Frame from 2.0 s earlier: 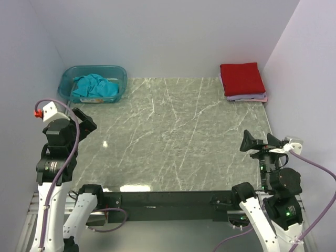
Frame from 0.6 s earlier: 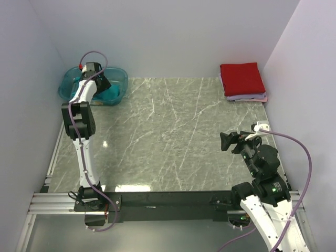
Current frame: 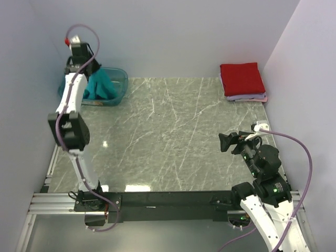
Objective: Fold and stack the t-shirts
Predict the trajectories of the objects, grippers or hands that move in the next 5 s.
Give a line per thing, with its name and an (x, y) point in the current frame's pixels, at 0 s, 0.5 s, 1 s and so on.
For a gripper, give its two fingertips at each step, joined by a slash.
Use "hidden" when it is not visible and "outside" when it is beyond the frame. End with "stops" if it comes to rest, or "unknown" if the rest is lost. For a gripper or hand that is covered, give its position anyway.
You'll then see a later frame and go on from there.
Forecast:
teal t-shirt: (98, 85) (130, 88) (169, 134) (177, 144) (177, 144) (177, 144) (177, 144) (177, 144) (177, 143) (180, 140) (180, 140)
translucent teal plastic bin: (93, 87) (93, 86) (93, 86) (93, 86) (93, 87) (95, 88) (97, 91) stops
robot's left gripper: (98, 66)/(98, 66) (128, 35)/(129, 35) (116, 129)/(132, 124) (103, 126)/(113, 117) (100, 106)/(108, 98) (104, 115)/(114, 106) (100, 131)/(112, 122) (103, 144)/(115, 135) (106, 147)/(118, 139) (122, 147)/(135, 142) (143, 147)/(154, 147)
robot's right gripper: (220, 133)/(237, 131) (223, 131)/(241, 129) (216, 133)/(233, 131) (204, 138)/(218, 136) (203, 140)/(217, 137) (194, 146)/(207, 143) (167, 170)/(176, 161) (155, 180)/(160, 172) (166, 172)/(166, 172) (197, 136)/(197, 136) (209, 133)/(209, 133)

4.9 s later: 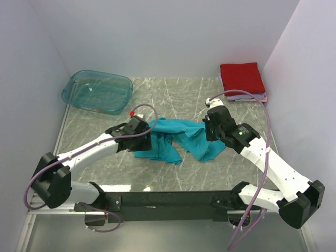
robot's left gripper: (139, 149)/(151, 148) (149, 148)/(156, 148) (153, 150)/(160, 150) (154, 152)/(154, 152) (151, 150)/(154, 150) (151, 153)/(156, 153) (153, 152)/(158, 152) (151, 145)/(156, 145) (113, 138)/(119, 136) (151, 152)/(155, 152) (156, 154)/(160, 154)
robot's right gripper: (208, 132)/(208, 132) (211, 135)/(211, 135) (212, 135)/(212, 135) (213, 135)/(213, 135) (215, 134)/(215, 134) stops

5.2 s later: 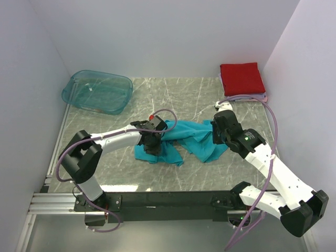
teal t-shirt: (181, 141) (181, 141) (181, 141) (172, 124) (162, 103) (161, 121) (161, 154) (163, 158) (163, 148) (163, 146) (163, 151)
translucent teal plastic bin: (98, 92) (98, 92) (98, 92) (98, 92) (98, 92) (98, 92) (98, 92) (96, 90) (93, 87) stops
robot's left gripper: (155, 155)/(158, 155) (154, 157)/(158, 157) (155, 157)/(155, 157) (120, 109)/(120, 109) (77, 60)/(77, 60) (44, 75)/(44, 75) (116, 101)/(116, 101) (125, 110)/(125, 110) (121, 102)/(121, 102) (119, 100)/(119, 100) (118, 111)/(118, 111)
robot's right gripper: (216, 135)/(216, 135) (216, 135)/(216, 135) (216, 136)/(216, 136) (228, 119)/(228, 119) (250, 83)/(250, 83) (282, 100)/(282, 100) (227, 109)/(227, 109) (216, 110)/(216, 110) (213, 102)/(213, 102) (217, 106)/(217, 106) (217, 118)/(217, 118)

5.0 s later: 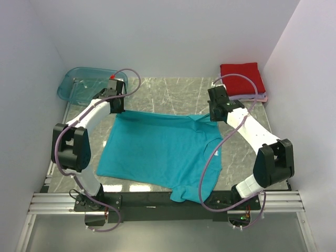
teal t-shirt: (163, 151) (165, 156) (165, 159) (165, 160) (164, 160) (164, 160) (164, 159) (165, 156) (168, 150) (170, 143) (171, 141)
robot's left gripper: (118, 111)/(118, 111) (119, 116)/(119, 116) (118, 123)/(118, 123) (117, 124)/(118, 124) (108, 129)/(122, 128) (120, 126)/(127, 124) (121, 126)/(127, 124) (121, 125)/(127, 123) (125, 118)/(132, 115) (118, 116)/(132, 108) (119, 132)/(125, 121)
robot's right gripper: (217, 118)/(217, 118) (223, 126)/(223, 126) (218, 143)/(218, 143) (214, 153)/(214, 153) (208, 149)/(219, 151) (218, 136)/(224, 140) (219, 134)/(223, 139) (223, 134)/(223, 134) (228, 116)/(228, 116) (219, 106)/(227, 111) (200, 128)/(209, 131)

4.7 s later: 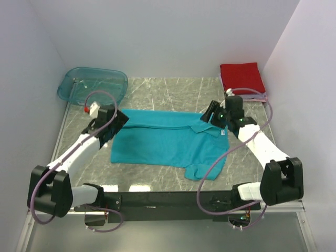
robot's left gripper: (116, 130)/(126, 118) (119, 130)/(123, 122) (121, 128)/(124, 121) (120, 125)/(121, 125) (120, 121)/(120, 121) (116, 127)/(120, 123) (110, 132)/(121, 121) (96, 120)/(110, 111) (91, 124)/(107, 115) stops
robot's right gripper: (202, 118)/(211, 122) (200, 126)/(210, 129) (200, 128)/(209, 130) (201, 128)/(210, 130) (203, 130)/(212, 132) (205, 131)/(214, 134) (201, 129)/(210, 130) (193, 130)/(198, 129) (189, 131)/(193, 129) (193, 133)/(196, 131) (195, 131)/(195, 131)

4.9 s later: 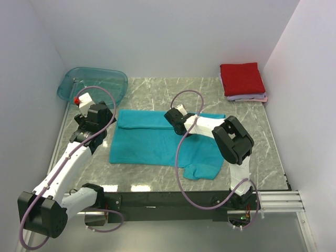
robot's left gripper: (92, 124)/(108, 115) (93, 124)/(108, 115) (95, 124)/(110, 116) (95, 125)/(111, 117) (95, 125)/(111, 117) (95, 125)/(111, 117) (95, 125)/(111, 117) (95, 125)/(111, 117) (96, 126)/(111, 118) (108, 120)/(122, 114) (118, 127)/(128, 125)
robot's right gripper: (195, 131)/(195, 131) (191, 132)/(191, 132) (183, 137)/(185, 136) (202, 132)/(210, 134) (204, 137)/(209, 142) (207, 139)/(211, 143) (207, 141)/(207, 141) (207, 142)/(207, 142) (206, 148)/(207, 149) (217, 123)/(221, 127) (217, 121)/(220, 125)

